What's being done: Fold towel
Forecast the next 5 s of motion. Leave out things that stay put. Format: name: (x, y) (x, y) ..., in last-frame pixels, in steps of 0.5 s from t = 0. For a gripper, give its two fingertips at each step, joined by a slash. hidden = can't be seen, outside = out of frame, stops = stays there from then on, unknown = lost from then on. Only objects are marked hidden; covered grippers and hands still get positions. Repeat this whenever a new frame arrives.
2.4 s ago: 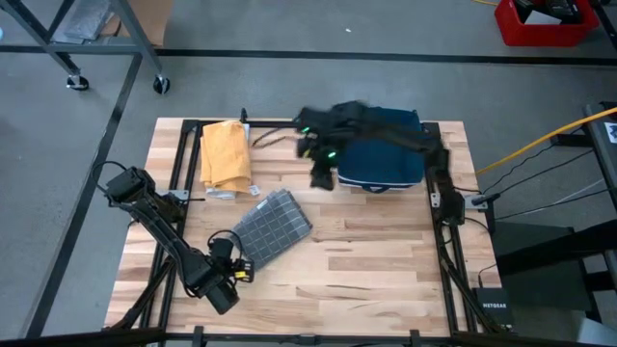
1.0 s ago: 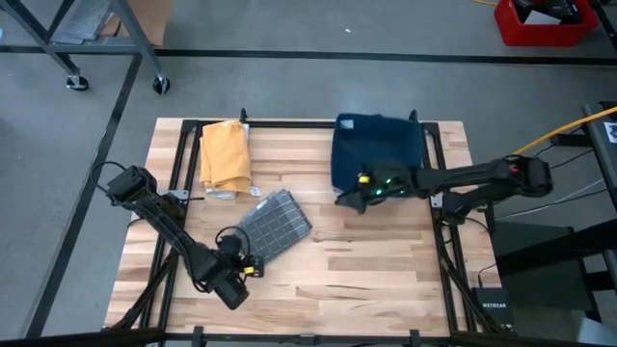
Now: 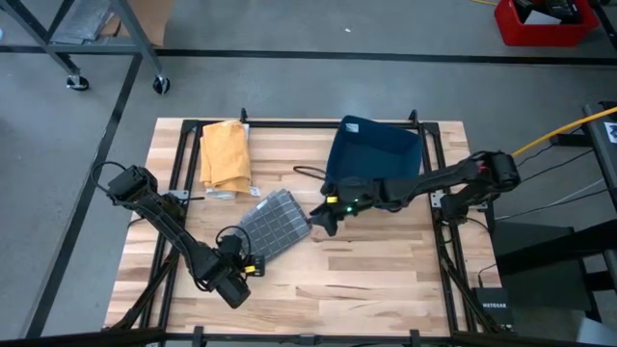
gray checked towel: (271, 229) (271, 229) (271, 229) (271, 229) (271, 229) (271, 229) (271, 229) (270, 225) (264, 219) (255, 201) (246, 175)
dark blue fabric bin: (372, 160) (376, 157) (380, 154) (385, 150) stops
robot's left gripper: (243, 263)/(254, 263) (243, 264)/(254, 264) (239, 265)/(250, 266) (241, 256)/(252, 257) (244, 249)/(255, 249) (239, 255)/(251, 254) (246, 255)/(257, 253) (253, 247)/(263, 246) (256, 242)/(257, 242) (253, 231)/(253, 231) (244, 211)/(244, 211)
robot's right gripper: (307, 221)/(310, 214) (332, 217)/(337, 210) (319, 221)/(323, 215) (309, 218)/(314, 213) (296, 222)/(301, 217) (296, 219)/(301, 214) (299, 219)/(305, 214) (297, 232)/(303, 227) (286, 223)/(287, 223) (263, 205)/(264, 205) (251, 173)/(251, 172)

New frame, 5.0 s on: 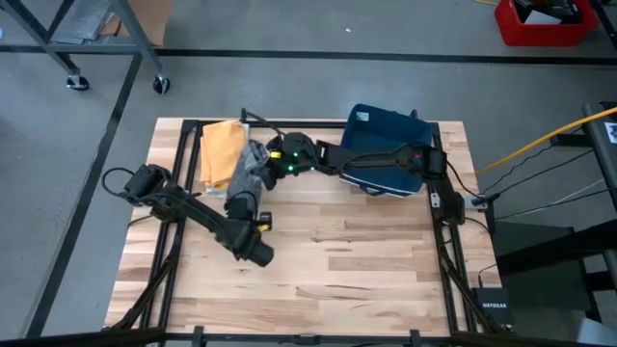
gray checked towel: (246, 175) (241, 164) (233, 162) (231, 156) (230, 147) (230, 148) (226, 148) (221, 139) (222, 143) (227, 150) (229, 154)
robot's left gripper: (244, 211)/(244, 211) (248, 198)/(248, 198) (246, 194)/(246, 194) (245, 185)/(245, 185) (240, 174)/(240, 174) (236, 178)/(236, 178) (222, 183)/(222, 183) (222, 172)/(222, 172) (216, 171)/(216, 171) (225, 181)/(226, 181) (227, 184)/(235, 187)
robot's right gripper: (251, 173)/(251, 172) (241, 165)/(241, 165) (228, 163)/(229, 163) (226, 157)/(226, 157) (225, 147)/(225, 147) (224, 145)/(224, 145) (223, 148)/(224, 148) (218, 136)/(218, 135) (220, 137)/(221, 137) (225, 150)/(225, 150) (228, 164)/(232, 159)

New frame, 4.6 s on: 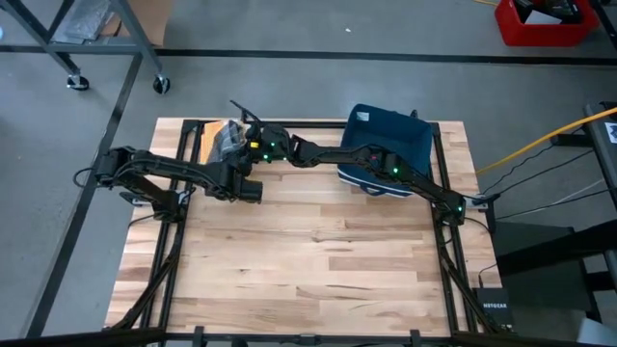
gray checked towel: (228, 151) (229, 155) (230, 157) (229, 157) (228, 157) (228, 158) (228, 158) (228, 158) (228, 159) (229, 160) (243, 166)
robot's left gripper: (228, 181)/(229, 182) (227, 185)/(236, 188) (221, 183)/(230, 185) (220, 171)/(229, 173) (212, 166)/(221, 169) (206, 153)/(216, 156) (211, 151)/(220, 153) (207, 170)/(207, 170) (211, 179)/(211, 179) (214, 179)/(214, 179) (233, 196)/(233, 196)
robot's right gripper: (226, 153)/(226, 153) (228, 164)/(233, 158) (229, 157)/(235, 153) (230, 147)/(237, 145) (235, 132)/(243, 131) (232, 136)/(240, 135) (232, 138)/(239, 137) (234, 135)/(242, 133) (242, 122)/(251, 122) (227, 117)/(231, 115) (235, 139)/(242, 134)

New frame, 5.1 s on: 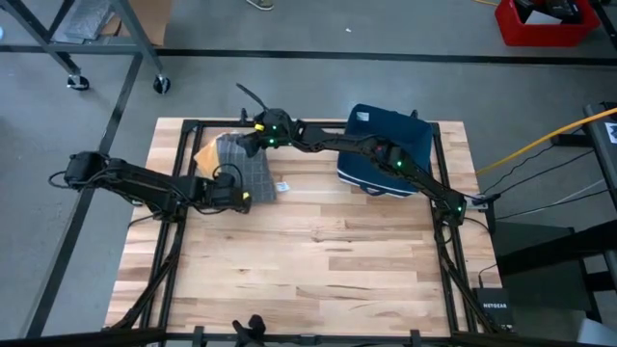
robot's left gripper: (237, 200)/(237, 200) (244, 186)/(244, 186) (212, 162)/(212, 162) (213, 163)/(213, 163) (222, 156)/(222, 156) (221, 160)/(221, 160) (218, 163)/(224, 161) (217, 154)/(223, 153) (221, 153)/(227, 152) (228, 154)/(233, 153) (232, 153)/(232, 153)
robot's right gripper: (235, 141)/(243, 136) (230, 134)/(237, 128) (240, 119)/(250, 115) (261, 135)/(271, 129) (272, 140)/(282, 133) (273, 143)/(282, 135) stops

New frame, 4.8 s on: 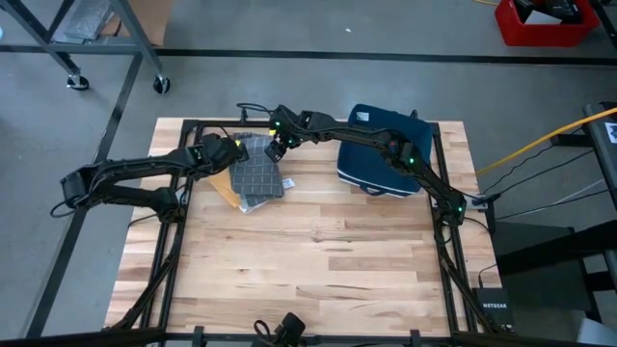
gray checked towel: (255, 167) (255, 167) (249, 170) (244, 173) (243, 173) (243, 173) (243, 173) (244, 173) (245, 174) (254, 180) (266, 216)
orange towel: (241, 171) (242, 171) (241, 171) (239, 172) (239, 172) (239, 172) (239, 172) (239, 172) (241, 173) (250, 178) (262, 213)
pale blue towel: (245, 174) (246, 174) (244, 175) (243, 175) (243, 175) (243, 175) (243, 175) (243, 175) (244, 175) (252, 182) (264, 217)
robot's left gripper: (231, 152)/(232, 152) (231, 149)/(231, 149) (224, 159)/(224, 159) (212, 169)/(212, 169) (208, 167)/(211, 166) (204, 157)/(207, 156) (224, 150)/(224, 150) (228, 155)/(228, 155) (228, 155)/(228, 155) (240, 171)/(241, 171) (255, 202)/(255, 202)
robot's right gripper: (273, 147)/(282, 139) (269, 145)/(278, 136) (256, 143)/(264, 135) (250, 142)/(257, 134) (245, 148)/(252, 139) (241, 164)/(246, 152) (244, 170)/(248, 159) (243, 168)/(245, 162) (246, 173)/(246, 172) (259, 188)/(259, 187) (275, 221)/(275, 220)

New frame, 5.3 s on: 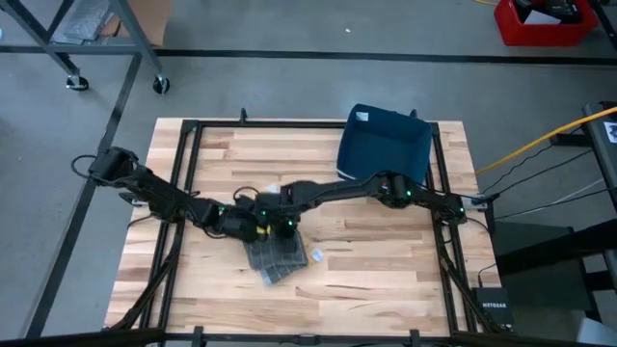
robot's left gripper: (263, 222)/(263, 223) (264, 233)/(264, 234) (263, 222)/(263, 222) (254, 232)/(254, 232) (232, 230)/(232, 230) (239, 244)/(239, 244) (263, 268)/(263, 268) (269, 257)/(271, 263) (268, 259)/(271, 264) (260, 275)/(260, 278) (253, 279)/(253, 281)
robot's right gripper: (285, 239)/(285, 238) (289, 234)/(288, 233) (287, 222)/(287, 221) (313, 208)/(313, 207) (359, 180)/(359, 179) (373, 218)/(373, 216) (358, 237)/(358, 236) (338, 251)/(338, 242) (321, 233)/(326, 225) (312, 235)/(318, 229) (309, 238)/(315, 232)

